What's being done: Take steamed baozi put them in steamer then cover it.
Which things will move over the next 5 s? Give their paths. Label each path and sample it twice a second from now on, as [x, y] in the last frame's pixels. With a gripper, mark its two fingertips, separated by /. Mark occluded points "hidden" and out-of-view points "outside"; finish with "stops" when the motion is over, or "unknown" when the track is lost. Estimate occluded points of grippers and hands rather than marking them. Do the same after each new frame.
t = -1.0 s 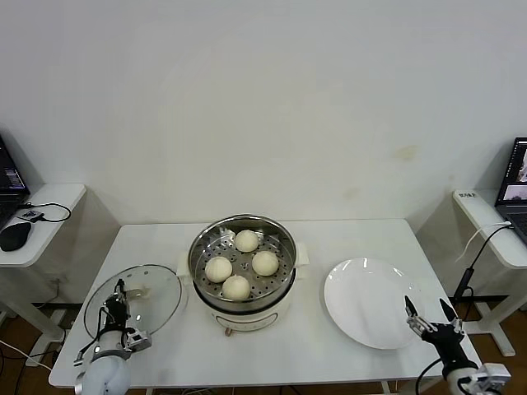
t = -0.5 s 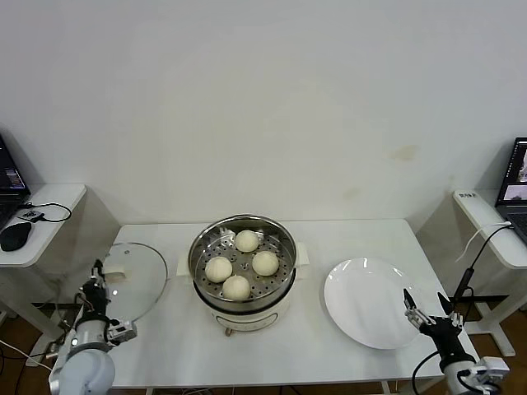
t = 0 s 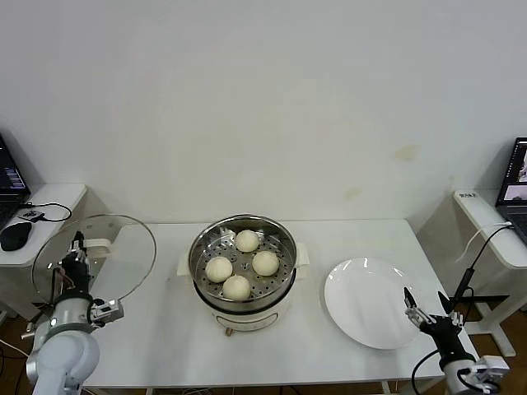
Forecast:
glass lid with cream handle: [94, 261] [147, 244] [216, 247] [231, 251] [245, 255] stops
robot's left gripper: [79, 232]/[81, 234] [132, 216]/[133, 218] [199, 216]/[200, 218] [234, 215]/[235, 218] [237, 222]/[237, 224] [234, 224]/[235, 226] [233, 225]/[234, 228] [234, 224]/[236, 231] [230, 220]/[237, 242] [225, 223]/[235, 248] [203, 219]/[217, 245]
robot's right gripper: [437, 293]/[406, 288] [436, 293]/[405, 288] [437, 297]/[406, 291] [440, 296]/[409, 290] [443, 296]/[412, 290] [445, 297]/[414, 291] [447, 298]/[415, 291] [447, 298]/[415, 292] [447, 299]/[415, 293] [446, 301]/[415, 294] [438, 302]/[406, 296]

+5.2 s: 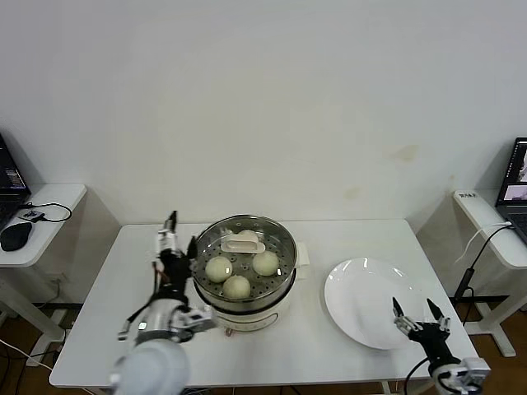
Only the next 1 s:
robot's left gripper: [180, 214]/[199, 239] [134, 250]/[169, 266] [116, 304]/[154, 312]
robot's right gripper: [428, 300]/[396, 297] [402, 303]/[370, 305] [388, 313]/[356, 316]

